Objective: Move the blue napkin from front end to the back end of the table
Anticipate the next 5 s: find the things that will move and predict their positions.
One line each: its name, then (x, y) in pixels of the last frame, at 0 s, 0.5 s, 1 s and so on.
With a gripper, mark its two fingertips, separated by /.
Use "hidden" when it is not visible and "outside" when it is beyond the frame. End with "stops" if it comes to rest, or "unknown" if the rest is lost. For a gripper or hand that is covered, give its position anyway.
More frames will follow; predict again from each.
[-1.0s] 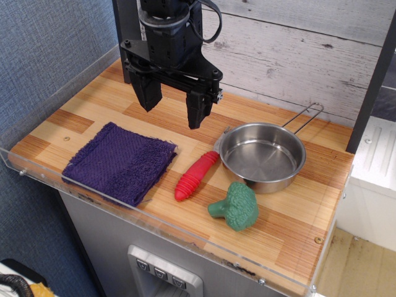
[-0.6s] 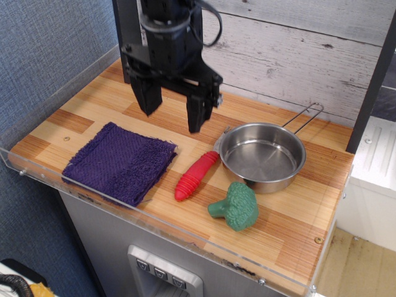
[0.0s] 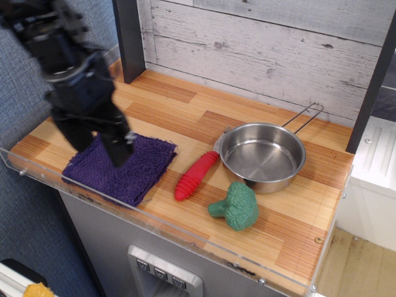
dark blue napkin: (121, 163) (121, 163) (121, 163) (121, 161) (120, 153) (122, 138) (132, 118) (149, 109) (182, 106) (186, 103) (189, 101)
black robot gripper: (82, 151)/(119, 166) (82, 155)/(118, 172) (84, 165)/(119, 183) (85, 166)/(120, 183) (85, 158)/(120, 174) (90, 142)/(123, 156) (101, 122)/(133, 132) (119, 113)/(150, 123) (153, 107)/(182, 119) (158, 104)/(187, 116) (160, 103)/(190, 113)

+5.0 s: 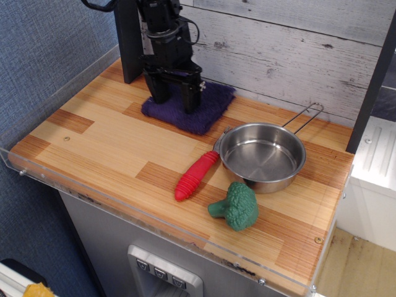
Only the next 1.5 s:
dark blue napkin: (189, 101) (197, 105) stops
black robot gripper: (160, 103)/(190, 113) (159, 77)/(192, 84) (124, 64)/(158, 72) (73, 99)/(111, 111)

